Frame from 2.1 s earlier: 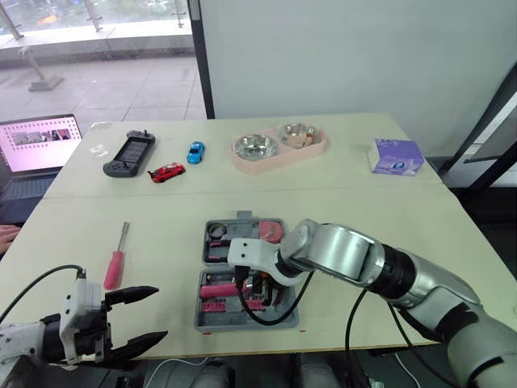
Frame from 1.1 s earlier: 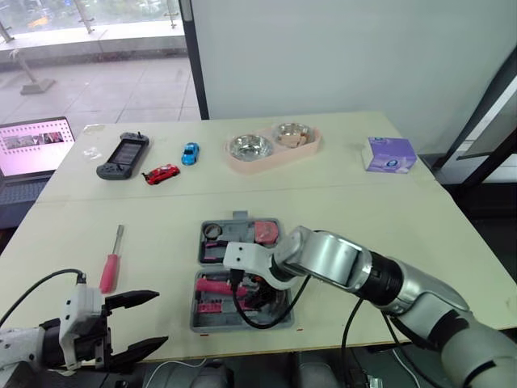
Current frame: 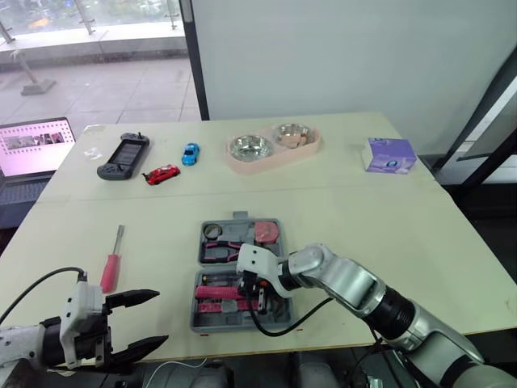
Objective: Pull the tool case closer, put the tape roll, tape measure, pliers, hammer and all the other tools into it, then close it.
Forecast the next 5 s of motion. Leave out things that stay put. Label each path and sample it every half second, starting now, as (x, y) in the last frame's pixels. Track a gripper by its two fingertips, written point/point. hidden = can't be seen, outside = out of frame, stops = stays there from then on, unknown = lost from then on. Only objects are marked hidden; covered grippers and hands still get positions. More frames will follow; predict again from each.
right gripper: (240, 288)/(241, 296) (240, 289)/(240, 296) (239, 290)/(240, 297) (239, 291)/(240, 297) (260, 286)/(260, 302) (258, 293)/(258, 304) (262, 290)/(262, 299) (265, 288)/(265, 295) (262, 287)/(262, 294) (260, 286)/(260, 293) (258, 286)/(258, 294)

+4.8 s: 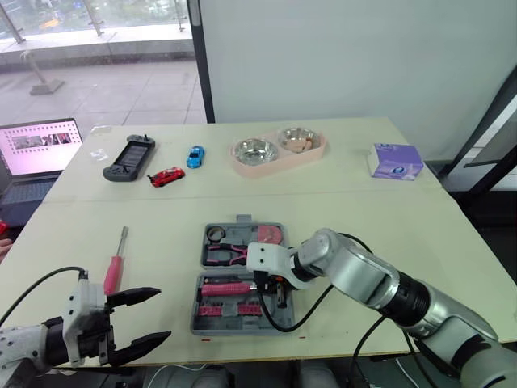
left gripper: (162, 290)/(171, 331) (162, 290)/(172, 331) (162, 290)/(173, 331) (162, 290)/(173, 332) (162, 291)/(173, 332) (161, 291)/(172, 332) (160, 293)/(170, 334) (148, 289)/(161, 327) (57, 303)/(81, 329) (92, 278)/(110, 283) (113, 264)/(129, 256)
right gripper: (258, 285)/(258, 293) (256, 288)/(256, 295) (254, 290)/(254, 298) (249, 292)/(249, 299) (244, 292)/(244, 298) (243, 291)/(243, 298) (242, 293)/(242, 300) (254, 251)/(254, 256) (396, 265)/(378, 290) (351, 244)/(334, 270) (318, 230)/(303, 259)

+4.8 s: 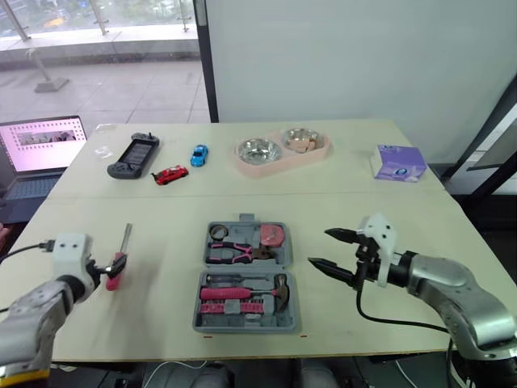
pink-handled screwdriver: (118, 262) (118, 262) (118, 263) (126, 249) (146, 249) (197, 304) (222, 312) (228, 314) (234, 316) stops
left gripper: (113, 264)/(127, 255) (112, 264)/(133, 256) (110, 264)/(139, 257) (120, 250)/(140, 248) (141, 248)/(152, 253) (195, 298)/(201, 311) (222, 305)/(226, 318) (228, 308)/(232, 320) (234, 310)/(237, 323) (238, 312)/(240, 324) (239, 311)/(241, 323)
right gripper: (324, 231)/(308, 259) (310, 229)/(297, 260) (295, 228)/(286, 262) (294, 224)/(285, 258) (296, 221)/(287, 255) (296, 222)/(290, 258) (297, 228)/(290, 264) (297, 230)/(291, 266) (297, 232)/(291, 267) (297, 234)/(292, 269) (298, 237)/(292, 272)

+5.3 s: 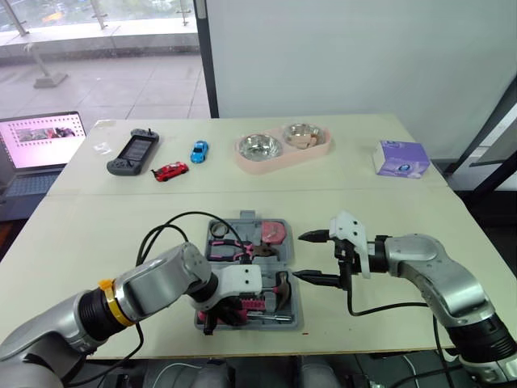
pink-handled hammer: (246, 291) (245, 290) (244, 289) (244, 289) (244, 289) (243, 289) (244, 289) (246, 293) (246, 311) stops
pink-handled screwdriver: (238, 316) (239, 318) (238, 317) (238, 317) (238, 318) (238, 317) (239, 316) (240, 321) (239, 341) stops
grey tool case: (247, 274) (246, 273) (246, 273) (246, 272) (246, 273) (245, 273) (247, 273) (248, 277) (246, 293) stops
pink and black pliers: (242, 251) (241, 251) (239, 249) (239, 249) (239, 250) (238, 251) (240, 249) (241, 253) (239, 267) stops
pink tape measure: (274, 232) (272, 231) (272, 231) (271, 230) (271, 232) (270, 231) (272, 231) (274, 236) (274, 247) stops
black tape roll: (220, 230) (219, 230) (218, 229) (217, 229) (217, 230) (216, 230) (219, 229) (221, 232) (218, 245) stops
left gripper: (240, 311)/(242, 323) (241, 304)/(244, 338) (233, 290)/(235, 314) (237, 301)/(238, 308) (241, 307)/(242, 311) (201, 272)/(202, 276) (206, 262)/(206, 265) (211, 266)/(211, 269) (208, 282)/(207, 285) (202, 287)/(201, 290) (179, 293)/(179, 296)
right gripper: (298, 238)/(292, 273) (298, 238)/(292, 273) (297, 238)/(291, 275) (298, 238)/(291, 275) (300, 241)/(294, 277) (306, 254)/(302, 270) (290, 261)/(288, 266) (286, 267)/(285, 270) (287, 281)/(285, 284) (289, 280)/(288, 283) (301, 265)/(300, 269)

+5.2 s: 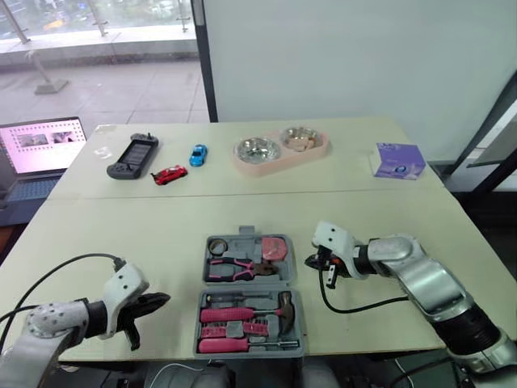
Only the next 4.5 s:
grey tool case: (248, 296) (248, 296) (246, 296) (242, 297) (239, 295) (237, 293) (239, 298) (244, 313) (247, 321) (246, 320)
pink and black pliers: (241, 269) (241, 269) (238, 270) (233, 272) (230, 270) (228, 268) (228, 268) hidden hidden hidden
pink tape measure: (274, 248) (274, 248) (271, 249) (265, 249) (261, 244) (259, 241) (258, 240) hidden hidden hidden
black tape roll: (217, 247) (218, 247) (215, 249) (210, 251) (204, 247) (200, 244) (199, 243) hidden hidden hidden
left gripper: (170, 296)/(170, 298) (212, 322)/(212, 324) (220, 322)/(220, 325) (220, 325)/(220, 327) (218, 325)/(218, 327) (208, 319)/(208, 322) (176, 305)/(176, 308) (147, 297)/(147, 300) (142, 293)/(142, 295) (140, 286)/(140, 289)
right gripper: (306, 259)/(305, 263) (306, 248)/(295, 270) (286, 258)/(287, 266) (262, 253)/(272, 256) (259, 244)/(267, 248) (258, 238)/(263, 242) (261, 247)/(265, 254) (288, 253)/(289, 275) (328, 245)/(327, 282) (343, 250)/(340, 289)

